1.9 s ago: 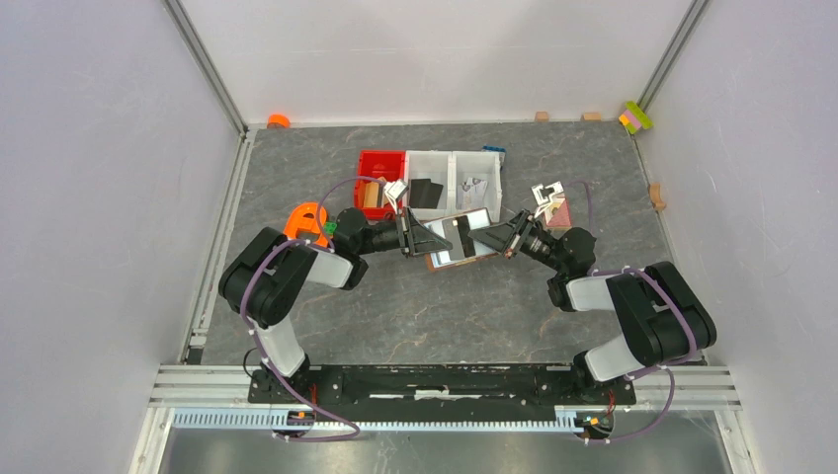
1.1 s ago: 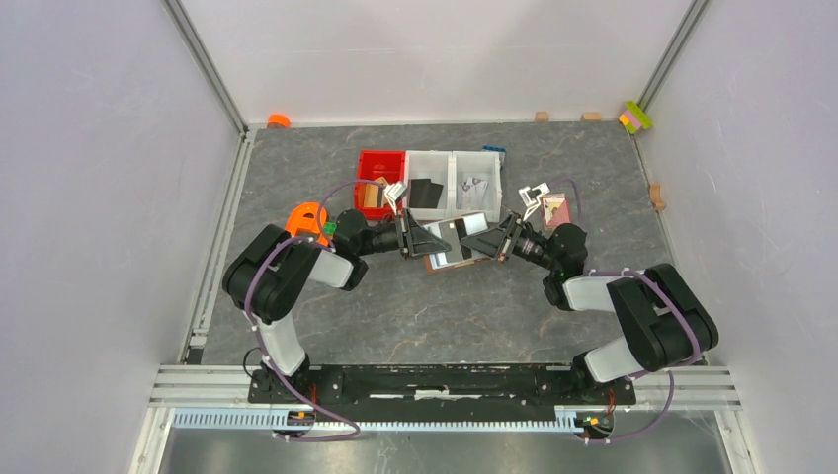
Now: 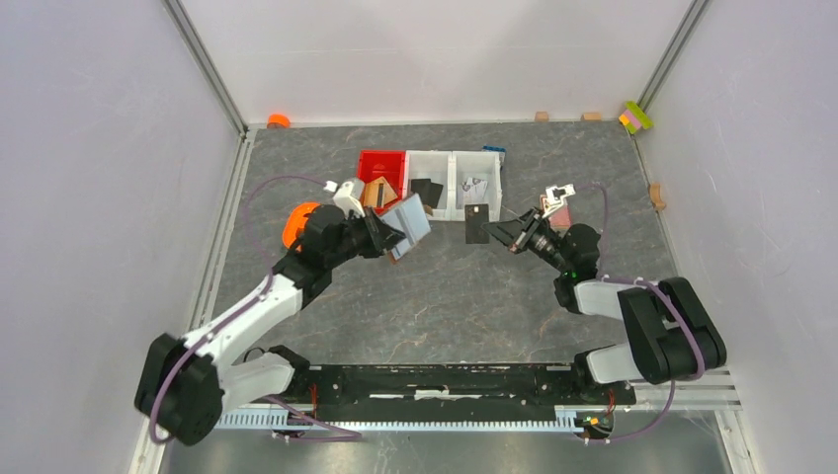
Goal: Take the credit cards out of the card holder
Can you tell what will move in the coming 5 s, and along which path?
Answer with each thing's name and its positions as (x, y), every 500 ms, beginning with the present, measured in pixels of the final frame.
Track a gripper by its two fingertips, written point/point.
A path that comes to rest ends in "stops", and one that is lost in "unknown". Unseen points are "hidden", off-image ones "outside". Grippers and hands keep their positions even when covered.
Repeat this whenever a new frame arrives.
brown card holder with clear sleeves: (406, 227) (373, 216) (375, 218) (378, 221) (395, 230) (423, 246) (452, 262) (461, 269) stops
black credit card: (477, 224) (435, 195) (430, 194) stops
robot's left gripper: (402, 234)/(403, 234) (371, 225)/(373, 225) (370, 227)/(372, 227) (374, 230)/(375, 230) (380, 233)/(382, 232) (431, 252)/(433, 252) (450, 259)/(451, 259) (452, 272)/(457, 272) (452, 273)/(459, 272) (450, 270)/(456, 269) (449, 268)/(451, 268)
robot's right gripper: (484, 224)/(484, 224) (443, 196)/(443, 196) (429, 178)/(432, 179) (433, 178)/(440, 180) (450, 223)/(460, 221) (465, 247)/(487, 238) (459, 266)/(481, 257) (451, 276)/(472, 267) (451, 276)/(465, 270) (467, 269)/(467, 269) (469, 267)/(469, 267)

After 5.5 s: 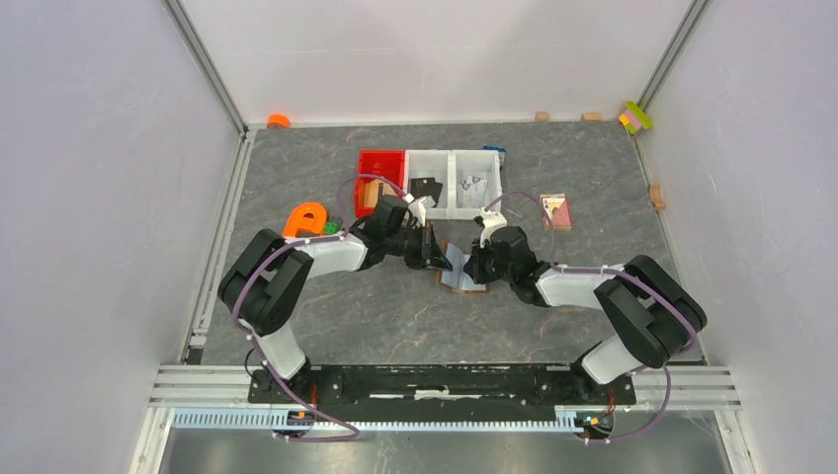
robot's right gripper: (467, 267)/(467, 267) (463, 267)/(463, 267) (458, 268)/(458, 268) (464, 266)/(464, 266) (481, 250)/(500, 247) (479, 265)/(505, 261) (478, 264)/(487, 262) (475, 266)/(480, 265) (475, 262)/(487, 259) (458, 267)/(466, 262) (458, 261)/(464, 258)

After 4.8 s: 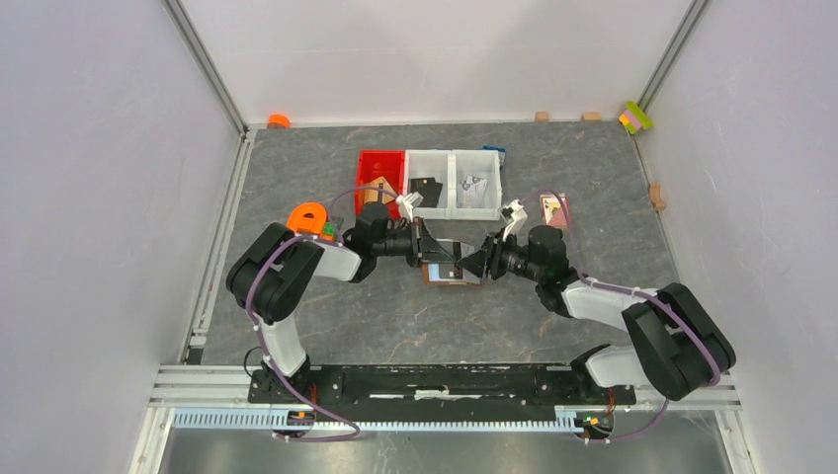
brown card holder with clear sleeves: (453, 263) (457, 259) (457, 257) (457, 256) (457, 254) (443, 250) (418, 243) (394, 238) (391, 251) stops
black credit card: (449, 261) (452, 258) (452, 257) (454, 257) (456, 256) (454, 248) (450, 235) (444, 221) (428, 190) stops
white credit card: (467, 263) (471, 259) (472, 257) (473, 256) (473, 254) (458, 249) (431, 240) (406, 233) (401, 250) (401, 250) (407, 253)
robot's left gripper: (455, 260)/(455, 260) (457, 257)/(457, 257) (456, 256)/(457, 255) (456, 255)/(456, 255) (457, 251)/(457, 251) (452, 252)/(453, 251) (428, 239)/(430, 238) (384, 226)/(387, 226) (383, 240)/(383, 240) (382, 238)/(382, 238) (390, 241)/(390, 241)
robot's right gripper: (458, 262)/(466, 258) (458, 259)/(460, 258) (459, 258)/(459, 258) (466, 259)/(466, 259) (461, 260)/(463, 258) (471, 258)/(471, 258) (480, 242)/(480, 242) (449, 223)/(449, 223) (432, 190)/(432, 190) (428, 187)/(435, 188) (441, 199)/(456, 196)

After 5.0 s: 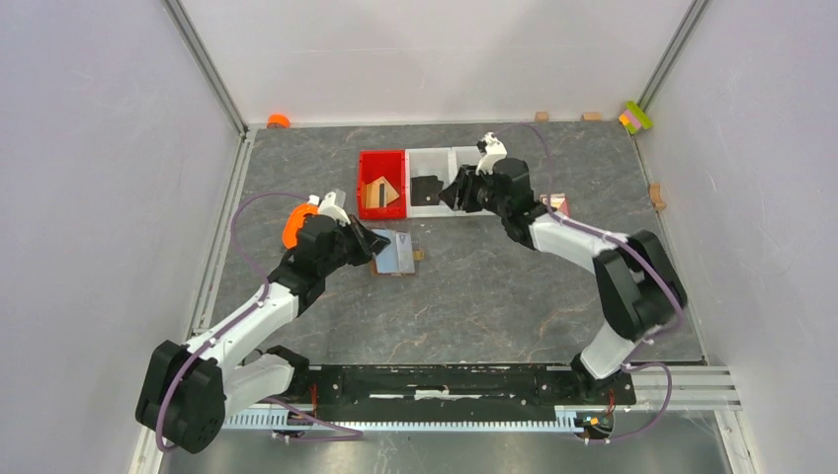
brown card holder with clear sleeves: (394, 253) (416, 251) (438, 250) (442, 252) (444, 253) (446, 257) stops
white credit card: (405, 253) (431, 254) (455, 251) (460, 254) stops
robot's left gripper: (388, 240)/(388, 240) (411, 240)/(411, 240) (431, 237)/(431, 237) (434, 236)/(434, 236) (436, 239)/(436, 239) (432, 240)/(433, 240) (414, 241)/(416, 241) (448, 264)/(452, 265) (456, 265)/(457, 266) (457, 263)/(457, 263) (454, 260)/(454, 260)
robot's right gripper: (441, 194)/(454, 193) (459, 256)/(486, 245) (464, 258)/(489, 243) (469, 253)/(486, 242) (467, 260)/(469, 254) stops

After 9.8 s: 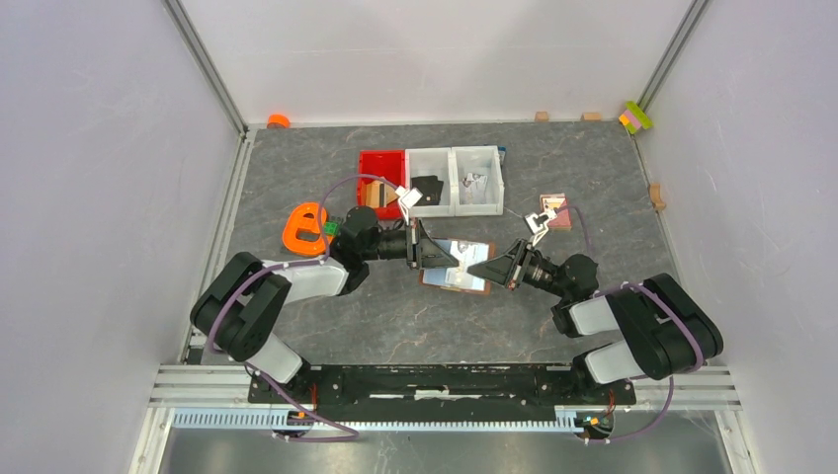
white credit card: (460, 264) (440, 248) (432, 243) (431, 244) (439, 251) (450, 258) (455, 263) (460, 245) (468, 208) (473, 181) (473, 183)
robot's left gripper: (458, 263)/(458, 263) (437, 246)/(437, 246) (427, 241)/(427, 241) (428, 243)/(428, 243) (436, 251)/(436, 251) (451, 258)/(451, 258) (452, 259)/(453, 260) (418, 244)/(432, 246) (404, 244)/(420, 245) stops
robot's right gripper: (468, 268)/(468, 267) (472, 263)/(472, 263) (466, 267)/(468, 267) (477, 257)/(491, 256) (475, 257)/(490, 247) (461, 269)/(467, 260) (463, 264)/(463, 264) (467, 249)/(467, 249) (476, 190)/(476, 190) (476, 182)/(476, 182) (474, 178)/(482, 177)

